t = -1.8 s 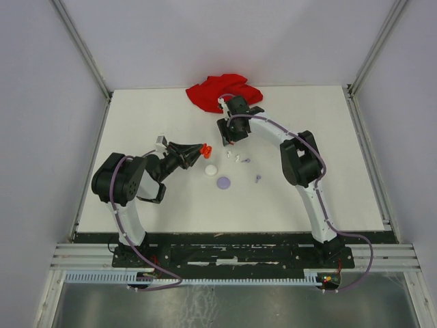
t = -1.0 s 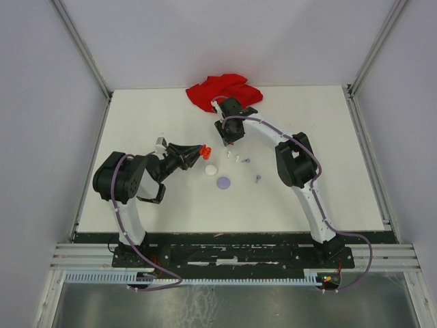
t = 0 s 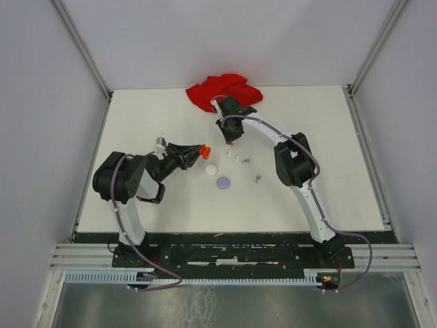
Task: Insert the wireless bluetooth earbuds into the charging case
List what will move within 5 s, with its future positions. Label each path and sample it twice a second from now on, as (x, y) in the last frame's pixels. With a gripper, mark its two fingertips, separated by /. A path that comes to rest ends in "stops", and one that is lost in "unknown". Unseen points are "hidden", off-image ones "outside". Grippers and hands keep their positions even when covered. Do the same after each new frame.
orange charging case: (205, 152) (205, 152) (204, 149) (205, 143) (210, 141) (212, 140) (213, 140) (213, 140) (213, 140) (213, 138) (213, 136)
orange earbud: (231, 143) (231, 146) hidden hidden hidden hidden hidden hidden hidden hidden (216, 134)
robot's left gripper: (202, 149)/(201, 146) (202, 149)/(201, 146) (202, 148)/(200, 145) (202, 141)/(201, 137) (209, 137)/(208, 134) (211, 137)/(209, 133) (211, 137)/(210, 133) (212, 137)/(210, 134) (212, 137)/(210, 133) (211, 134)/(210, 131) (211, 133)/(209, 130)
robot's right gripper: (228, 142)/(231, 141) (229, 143)/(231, 142) (227, 126)/(229, 126) (223, 127)/(224, 127) (217, 135)/(218, 134) (215, 137)/(216, 136) (215, 137)/(216, 136) (215, 137)/(216, 137) (216, 136)/(217, 136) stops

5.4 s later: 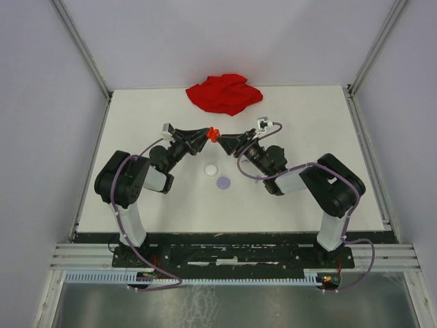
orange charging case: (214, 135) (216, 139) (219, 144) (221, 148) (223, 148) (224, 148) (223, 140) (228, 136) (227, 139) (225, 141) (224, 143)
orange earbud: (216, 134) (218, 138) (221, 143) (224, 146) hidden hidden hidden hidden hidden hidden hidden
robot's left gripper: (211, 132)/(209, 129) (213, 136)/(212, 133) (217, 142)/(216, 139) (220, 145)/(219, 142) (224, 148)/(223, 145) (224, 145)/(223, 142) (221, 138)/(220, 135) (225, 132)/(224, 129) (224, 137)/(222, 133) (222, 141)/(220, 137) (221, 142)/(219, 138)
robot's right gripper: (216, 138)/(221, 136) (228, 132)/(240, 128) (236, 140)/(255, 135) (237, 153)/(255, 147) (234, 153)/(252, 147) (226, 156)/(243, 149) (235, 155)/(253, 147) (231, 157)/(249, 148) (220, 156)/(238, 144) (222, 150)/(241, 139) (223, 148)/(243, 137)

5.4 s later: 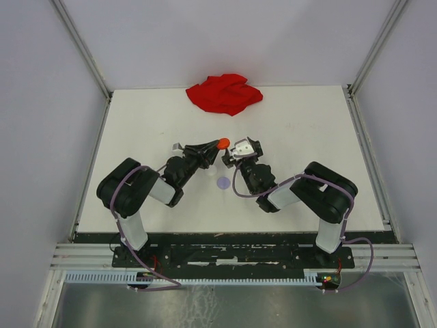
orange charging case: (223, 143) (219, 143) (215, 146) (214, 151) (211, 152) (209, 152) (209, 152) hidden hidden hidden hidden
robot's left gripper: (220, 144)/(218, 141) (213, 142)/(211, 139) (212, 144)/(212, 141) (210, 150)/(211, 147) (206, 152)/(209, 147) (194, 147)/(200, 139) (184, 149)/(189, 141) (177, 149)/(182, 142) (175, 150)/(180, 142) stops
robot's right gripper: (226, 146)/(246, 137) (235, 143)/(258, 135) (241, 147)/(264, 140) (242, 152)/(265, 145) (240, 154)/(262, 146) (228, 159)/(248, 149) (211, 171)/(227, 157) (205, 175)/(218, 161) (202, 182)/(215, 167) (201, 186)/(214, 171) (202, 181)/(215, 165)

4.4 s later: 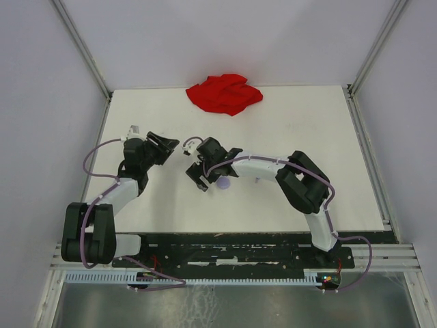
robot's left gripper: (172, 149)/(177, 141) (172, 150)/(177, 142) (172, 150)/(177, 142) (171, 150)/(176, 142) (172, 150)/(177, 143) (173, 150)/(177, 143) (173, 150)/(178, 143) (182, 152)/(185, 147) (195, 156)/(197, 152) (210, 161)/(212, 158) (212, 160)/(214, 157)
robot's right gripper: (200, 186)/(212, 171) (203, 182)/(215, 166) (203, 175)/(216, 161) (203, 174)/(217, 160) (205, 177)/(217, 164) (207, 175)/(217, 165) (210, 175)/(218, 167) (209, 160)/(217, 151) (213, 168)/(219, 158) stops

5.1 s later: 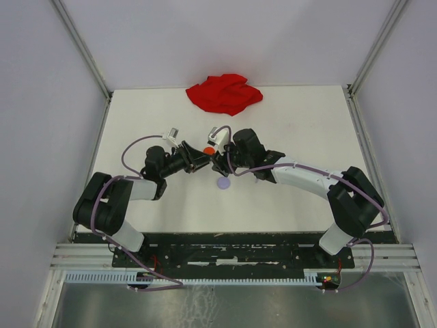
white charging case: (213, 159) (213, 159) (213, 158) (211, 154) (212, 154) (213, 156) (212, 156) (202, 148) (191, 140) stops
robot's left gripper: (212, 160)/(214, 157) (212, 160)/(214, 158) (213, 159)/(214, 158) (207, 151)/(209, 150) (208, 153)/(210, 151) (210, 154)/(211, 153) (209, 154)/(211, 152) (200, 147)/(201, 145) (189, 139)/(190, 137) stops
robot's right gripper: (213, 168)/(219, 157) (213, 168)/(219, 157) (211, 169)/(220, 155) (216, 155)/(234, 143) (222, 154)/(242, 146) (219, 156)/(238, 148) (217, 157)/(237, 149) (222, 156)/(242, 149) (221, 143)/(236, 138) (223, 151)/(234, 147) (224, 154)/(234, 151)

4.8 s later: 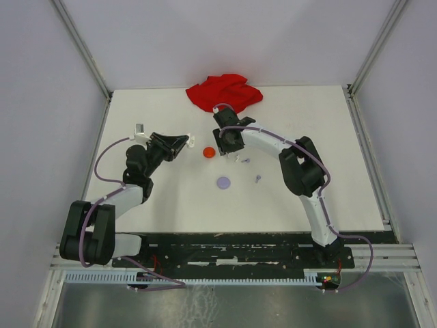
white charging case: (190, 141) (191, 141) (191, 142) (191, 142) (194, 145) (200, 147) (207, 146) (213, 147) stops
white earbud: (229, 154) (229, 154) (229, 154) (229, 154) (229, 154) hidden hidden (220, 143) stops
robot's left gripper: (186, 139)/(187, 137) (187, 139)/(187, 137) (187, 140)/(188, 138) (187, 141)/(188, 138) (190, 144)/(191, 142) (197, 144)/(197, 142) (206, 145)/(206, 143) (212, 145)/(211, 143) (214, 145)/(214, 142) stops
robot's right gripper: (223, 153)/(234, 150) (225, 154)/(234, 151) (226, 153)/(233, 151) (227, 152)/(231, 152) (229, 148)/(232, 147) (228, 140)/(230, 139) (222, 140)/(224, 138) (220, 142)/(222, 140) (217, 143)/(219, 140) (217, 144)/(219, 141) (215, 148)/(221, 139)

